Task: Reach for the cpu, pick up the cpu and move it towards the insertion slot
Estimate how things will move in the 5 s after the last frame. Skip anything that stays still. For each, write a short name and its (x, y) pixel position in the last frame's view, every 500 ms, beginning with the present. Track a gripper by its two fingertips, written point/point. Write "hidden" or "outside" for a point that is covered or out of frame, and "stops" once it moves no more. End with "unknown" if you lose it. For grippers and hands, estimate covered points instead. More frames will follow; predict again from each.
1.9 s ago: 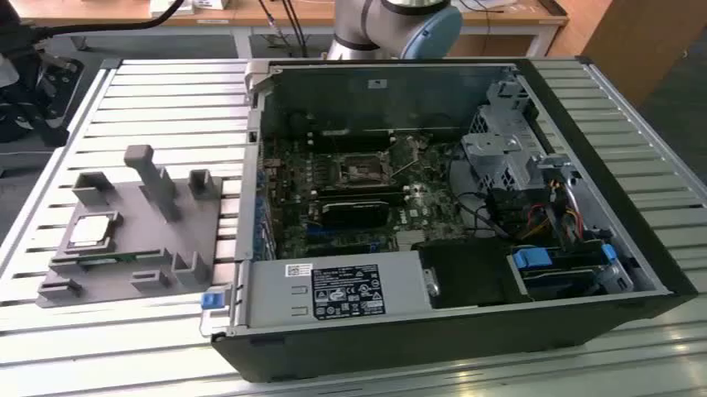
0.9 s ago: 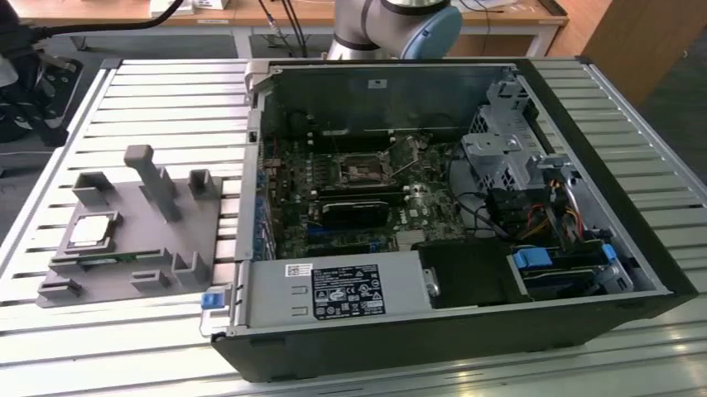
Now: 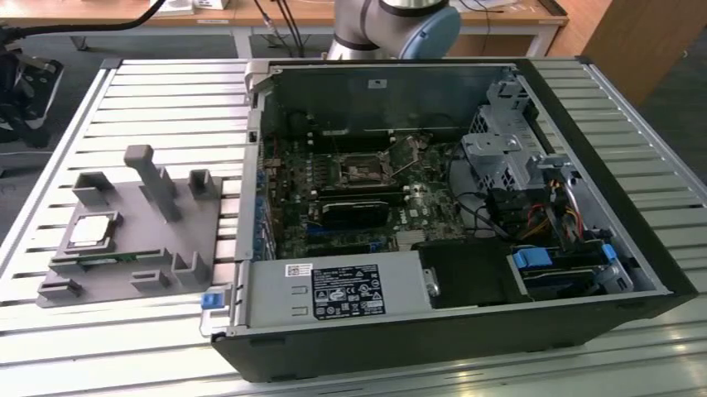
gripper: (44, 138)/(43, 138) (28, 139)/(28, 139) (35, 142)/(22, 143) (49, 146)/(15, 148) (58, 150)/(4, 153) (62, 154)/outside (64, 160)/(2, 163) (68, 165)/(6, 169) (71, 171)/(11, 175) (74, 177)/(15, 181) (78, 184)/(20, 188)

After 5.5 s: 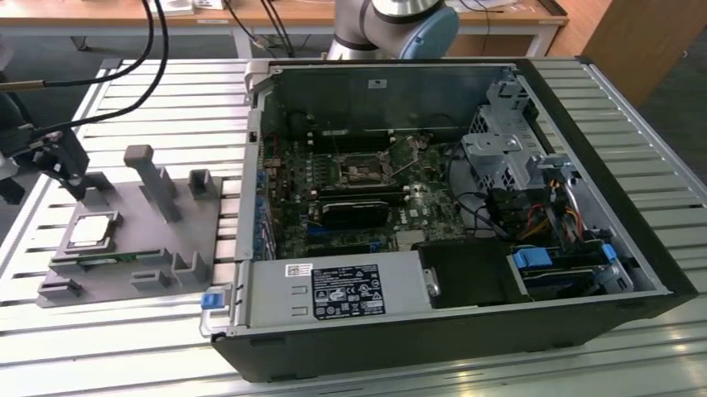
gripper: (83, 191)/(25, 194) (87, 197)/(31, 200) (90, 202)/(34, 206) (92, 205)/(37, 209) (97, 209)/(43, 213) (102, 213)/(49, 217) (106, 216)/(54, 220) (109, 220)/(58, 224) (112, 222)/(61, 226) (114, 222)/(64, 227) (117, 223)/(67, 227)

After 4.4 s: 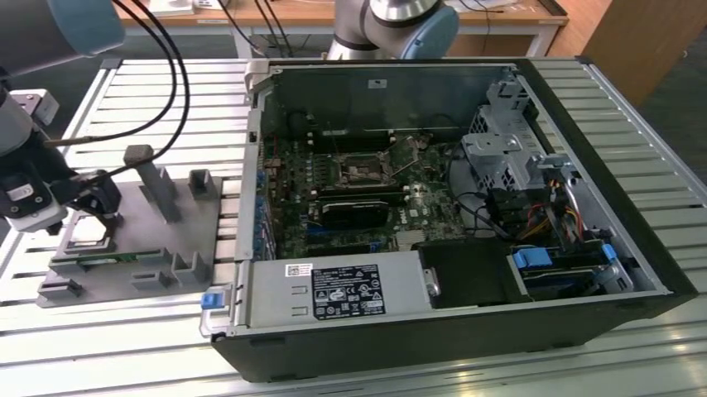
gripper: (114, 222)/(63, 226) (117, 223)/(67, 227) (118, 224)/(69, 229) (116, 226)/(72, 229) (115, 226)/(73, 230) (113, 227)/(77, 230) (112, 227)/(79, 230) (110, 225)/(76, 228) stops

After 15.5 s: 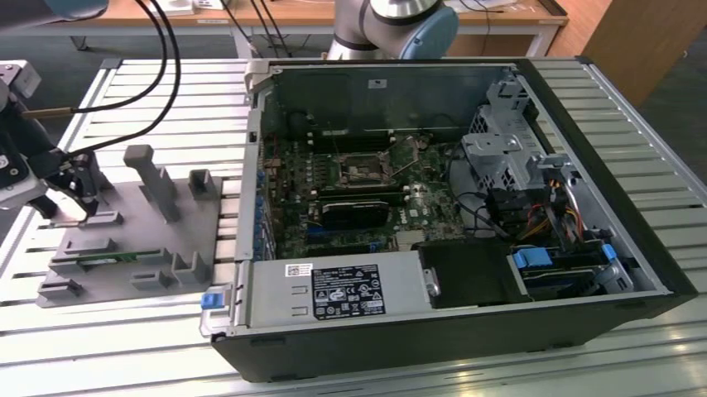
silver square CPU chip: (69, 210) (67, 208) (66, 207) (64, 205) (63, 205) (62, 204) (61, 203) stops
gripper: (95, 207)/(59, 210) (93, 206)/(57, 209) (92, 204)/(56, 207) (91, 203)/(55, 206) (90, 202)/(53, 205) (89, 201)/(52, 204) (88, 200)/(51, 203) (87, 200)/(50, 202) stops

